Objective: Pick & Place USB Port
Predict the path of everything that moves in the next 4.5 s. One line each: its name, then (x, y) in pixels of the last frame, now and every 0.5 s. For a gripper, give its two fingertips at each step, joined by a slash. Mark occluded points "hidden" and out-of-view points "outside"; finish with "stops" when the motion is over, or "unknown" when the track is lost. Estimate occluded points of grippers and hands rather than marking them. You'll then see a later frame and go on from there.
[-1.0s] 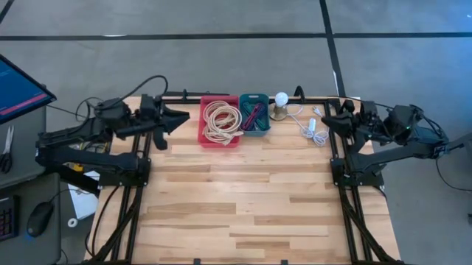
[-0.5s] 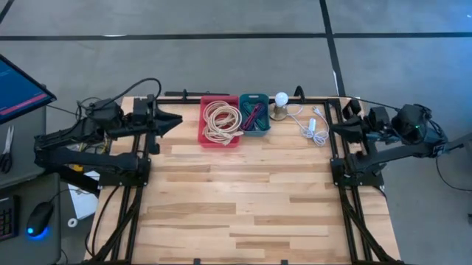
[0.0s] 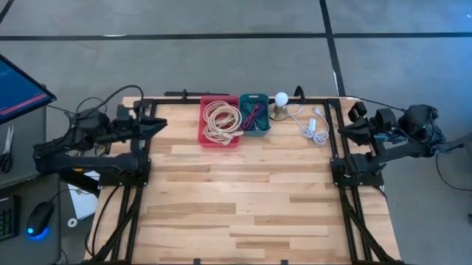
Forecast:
robot's left gripper: (168, 121)/(168, 124) (157, 124)/(157, 127) (152, 126)/(152, 128) (172, 136)/(172, 138) (183, 143)/(183, 145) stops
robot's right gripper: (337, 131)/(337, 131) (349, 129)/(349, 129) (348, 131)/(348, 131) (330, 137)/(330, 137) (312, 148)/(312, 148) (305, 153)/(305, 153) (299, 157)/(299, 157) stops

